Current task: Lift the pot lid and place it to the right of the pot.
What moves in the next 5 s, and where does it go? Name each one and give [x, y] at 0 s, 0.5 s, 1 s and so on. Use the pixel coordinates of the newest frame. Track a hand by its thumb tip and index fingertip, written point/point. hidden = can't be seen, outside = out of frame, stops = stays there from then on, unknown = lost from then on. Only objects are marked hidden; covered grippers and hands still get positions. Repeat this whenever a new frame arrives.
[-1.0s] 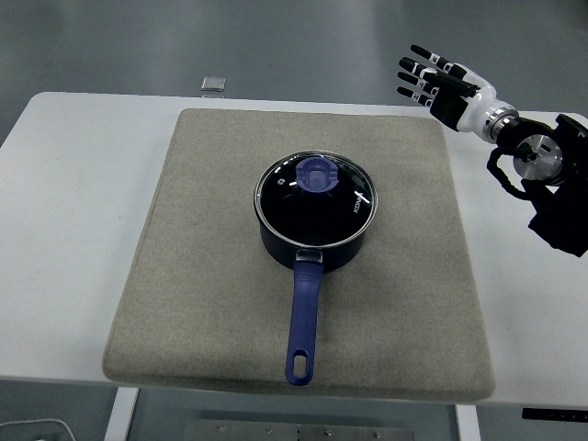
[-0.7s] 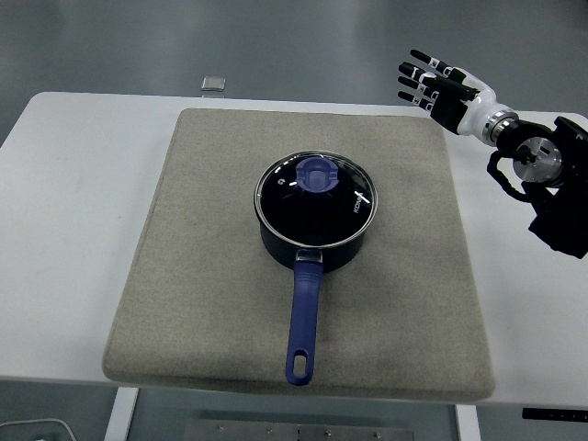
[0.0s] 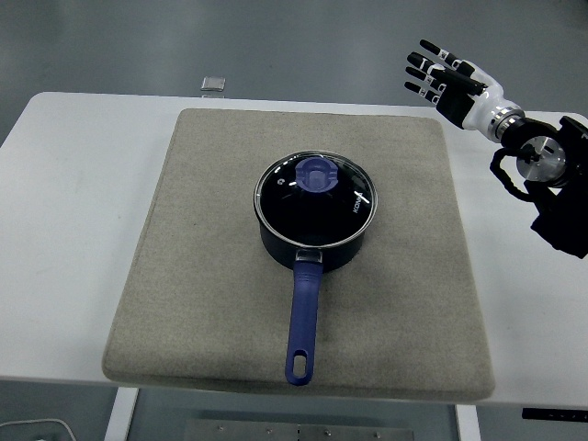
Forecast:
white and black robot hand: [432, 73]/[421, 42] [435, 65]/[421, 31] [369, 82]/[364, 29] [345, 144]/[314, 86] [343, 173]/[293, 122] [347, 184]/[287, 143] [346, 192]/[283, 157] [345, 193]/[286, 166] [342, 191]/[287, 171] [340, 190]/[287, 171] [339, 188]/[289, 170]

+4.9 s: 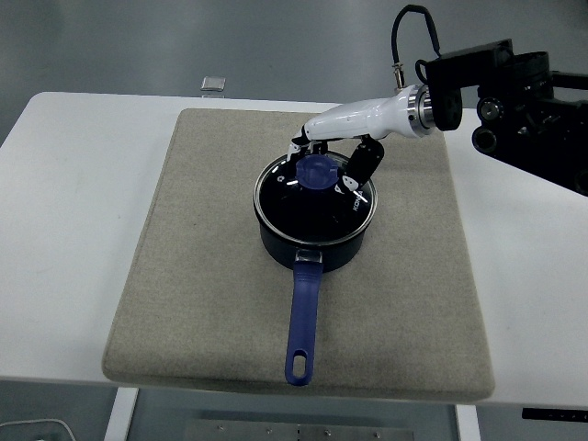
glass pot lid with blue knob: [315, 196] [321, 189] [322, 187] [335, 163] [368, 138] [392, 135] [408, 138] [413, 154] [416, 170] [412, 180] [411, 182]
white and black robot hand: [339, 188]/[288, 169] [337, 187]/[291, 173] [336, 184]/[290, 171] [349, 157]/[306, 141] [372, 132]/[345, 108] [393, 129]/[372, 105] [408, 133]/[392, 108] [413, 150]/[399, 126] [414, 166]/[402, 142] [415, 181]/[397, 138] [411, 143]/[395, 89]

